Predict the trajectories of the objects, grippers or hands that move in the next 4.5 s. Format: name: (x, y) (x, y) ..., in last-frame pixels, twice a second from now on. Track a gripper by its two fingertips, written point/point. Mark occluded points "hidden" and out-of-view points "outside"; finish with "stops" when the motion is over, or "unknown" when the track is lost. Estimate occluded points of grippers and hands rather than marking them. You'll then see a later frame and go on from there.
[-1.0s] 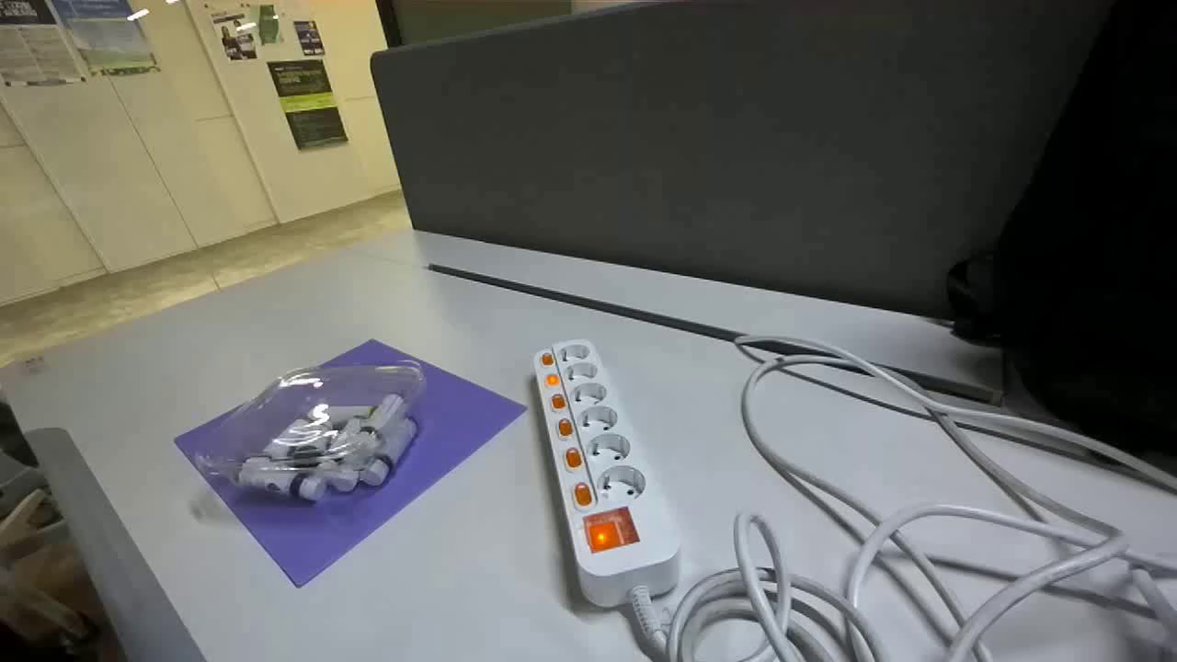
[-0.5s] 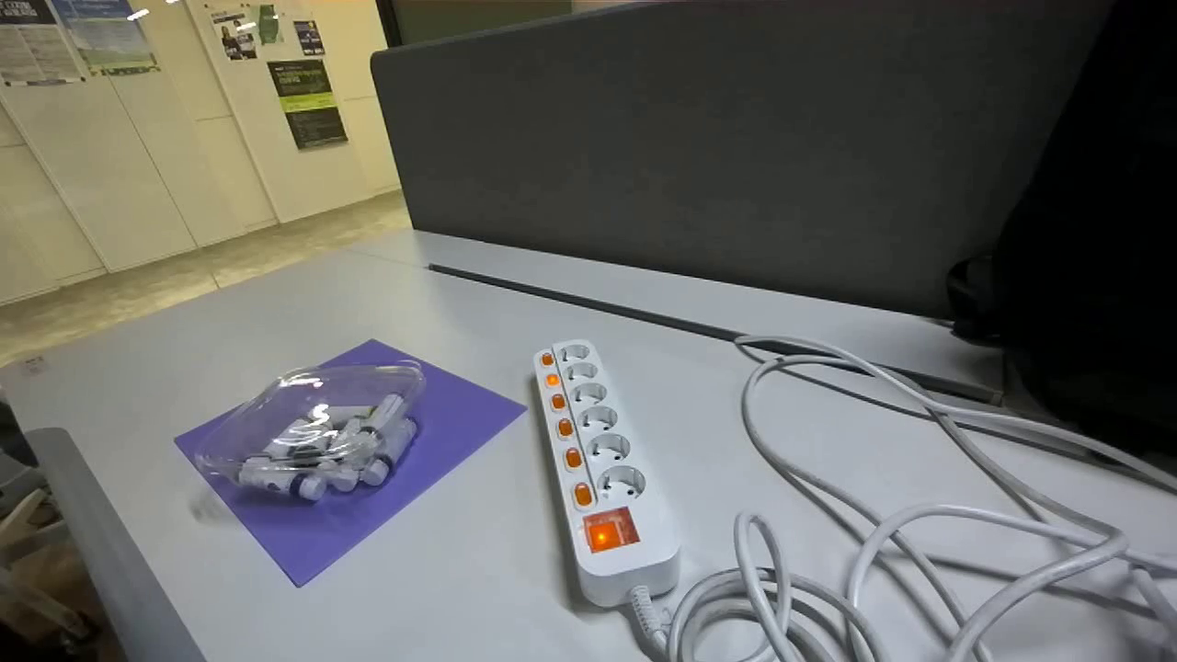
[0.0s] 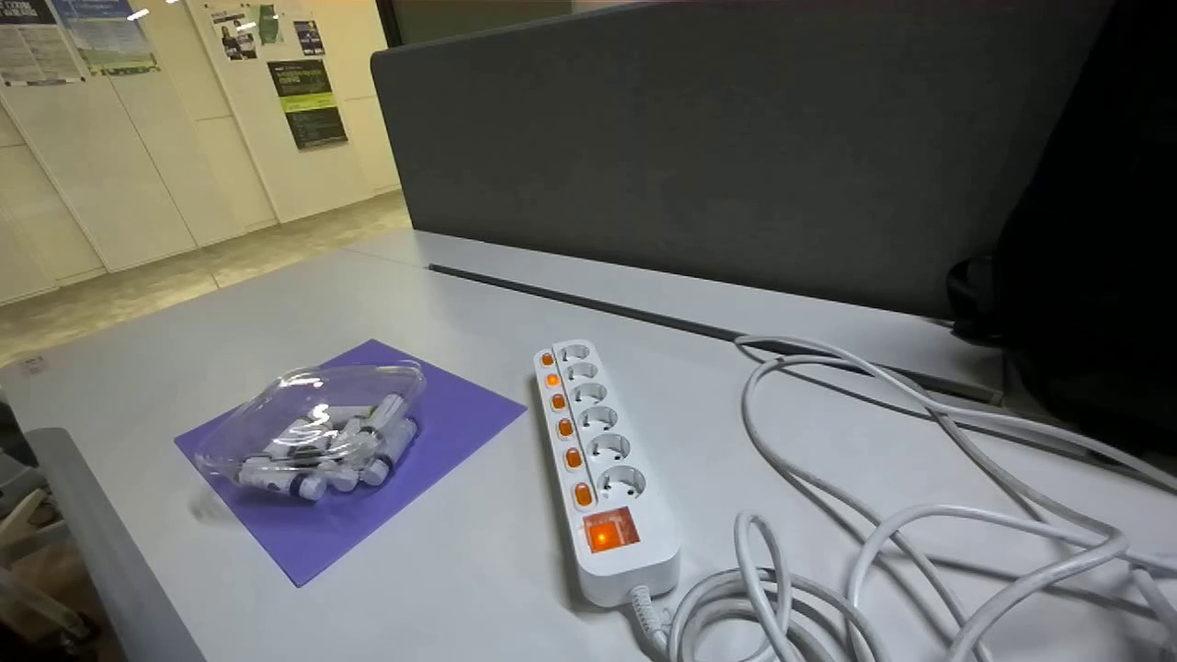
black robot gripper: outside (305, 79)/(316, 74) (375, 144)/(387, 139) (479, 242)/(492, 236) (502, 262)/(514, 257) (522, 289)/(534, 284) (548, 324)/(560, 320) (556, 349)/(567, 345) (552, 366)/(563, 363) (548, 384)/(559, 380)

